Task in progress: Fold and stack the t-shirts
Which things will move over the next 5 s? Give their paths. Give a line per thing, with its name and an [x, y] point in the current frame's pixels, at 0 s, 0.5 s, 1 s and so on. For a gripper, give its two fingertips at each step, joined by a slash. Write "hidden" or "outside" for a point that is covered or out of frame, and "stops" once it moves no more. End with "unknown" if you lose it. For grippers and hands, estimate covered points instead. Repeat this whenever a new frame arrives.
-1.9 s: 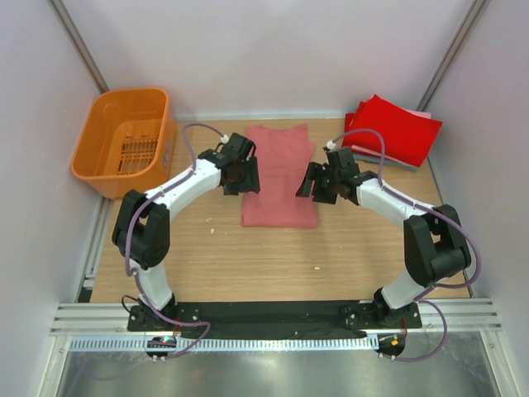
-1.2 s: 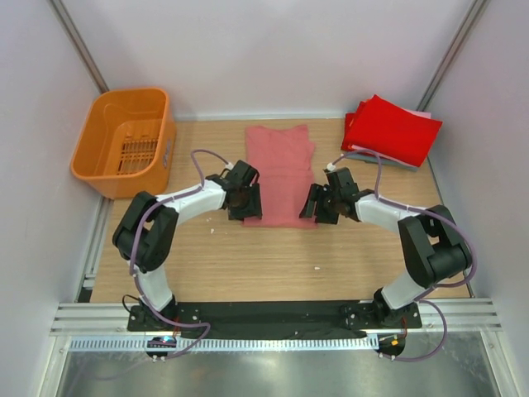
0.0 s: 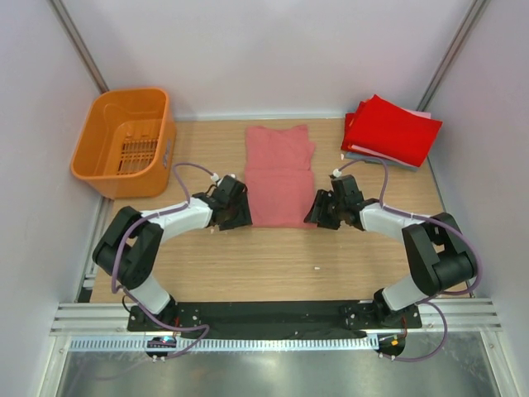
pink t-shirt: [279, 177] [279, 178] [278, 187] [275, 204] [272, 206] [271, 205] [272, 199] [271, 199] [267, 201] [254, 205] [263, 190]
robot's left gripper: [235, 226]/[250, 223] [244, 221]/[245, 220] [243, 232]/[243, 232] [239, 245]/[239, 245] [231, 213]/[232, 212] [232, 191]/[233, 191] [237, 150]/[251, 145] [218, 160]/[234, 154] [201, 198]/[218, 194] [181, 208]/[199, 205] [175, 224]/[194, 220]
robot's right gripper: [305, 221]/[316, 225] [308, 225]/[311, 226] [311, 235]/[312, 235] [318, 237]/[319, 237] [318, 210]/[319, 210] [313, 195]/[314, 195] [307, 143]/[325, 150] [312, 160]/[333, 169] [301, 188]/[319, 197] [276, 197]/[281, 201] [278, 196]/[279, 197]

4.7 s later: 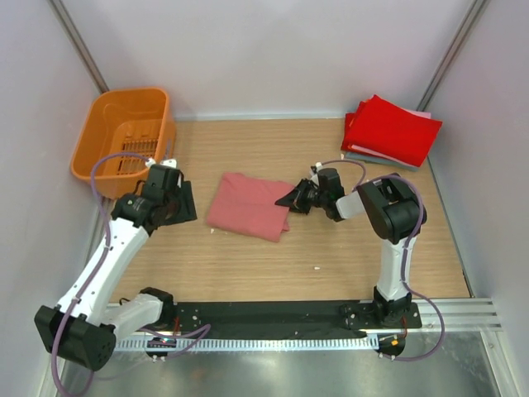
pink t-shirt: [250, 207] [276, 174] [301, 149] [331, 126] [360, 110] [383, 107] [390, 120] [392, 127] stops
robot's left gripper: [176, 217]/[194, 214] [175, 224]/[194, 220] [164, 226]/[188, 218] stops
robot's right gripper: [277, 204]/[278, 205] [285, 157]/[286, 158] [314, 125]/[315, 126] [337, 99]/[338, 100] [377, 88]/[378, 89] [407, 83]/[407, 84] [415, 106]/[417, 111] [428, 116]/[437, 131] [462, 101]/[477, 118] [440, 106]/[455, 123] [427, 110]/[439, 125]

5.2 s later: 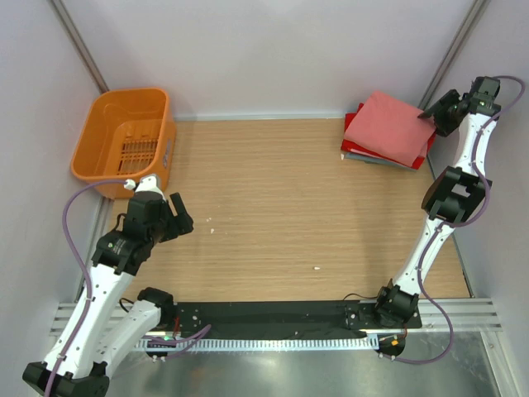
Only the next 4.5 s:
robot's left gripper: [168, 226]/[191, 219] [169, 227]/[192, 220] [169, 227]/[192, 220] [169, 226]/[192, 219] [169, 225]/[191, 218] [169, 225]/[192, 218] [170, 225]/[192, 219] [169, 225]/[192, 218] [161, 215]/[186, 208] [160, 217]/[183, 211]
robot's right gripper: [421, 117]/[429, 128] [423, 115]/[424, 117] [413, 111]/[421, 121] [439, 110]/[459, 128] [449, 89]/[451, 92] [413, 125]/[414, 128] [426, 119]/[435, 136] [411, 117]/[429, 133] [379, 191]/[402, 204] [380, 194]/[404, 206]

